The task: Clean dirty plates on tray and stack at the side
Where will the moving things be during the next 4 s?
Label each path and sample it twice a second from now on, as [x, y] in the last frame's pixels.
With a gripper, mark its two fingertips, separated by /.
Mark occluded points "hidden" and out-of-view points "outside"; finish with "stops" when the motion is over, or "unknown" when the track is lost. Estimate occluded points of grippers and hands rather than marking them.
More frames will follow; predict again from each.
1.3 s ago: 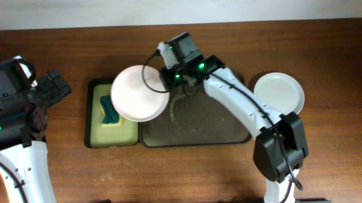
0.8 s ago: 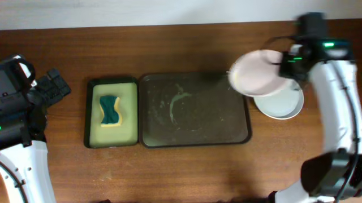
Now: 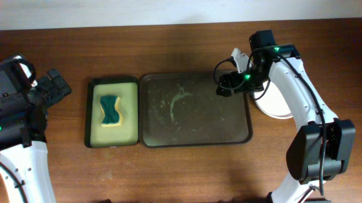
robot's left gripper: [27, 96]/[59, 78] [27, 96]/[59, 78] [27, 96]/[59, 78] [27, 96]/[59, 78] [27, 96]/[59, 78] [53, 119]/[88, 106] [63, 123]/[98, 119] [87, 129]/[119, 127] [87, 129]/[119, 127]
robot's right gripper: [218, 93]/[239, 89] [228, 82]/[254, 73] [265, 118]/[304, 110] [256, 121]/[287, 118] [254, 123]/[284, 121] stops

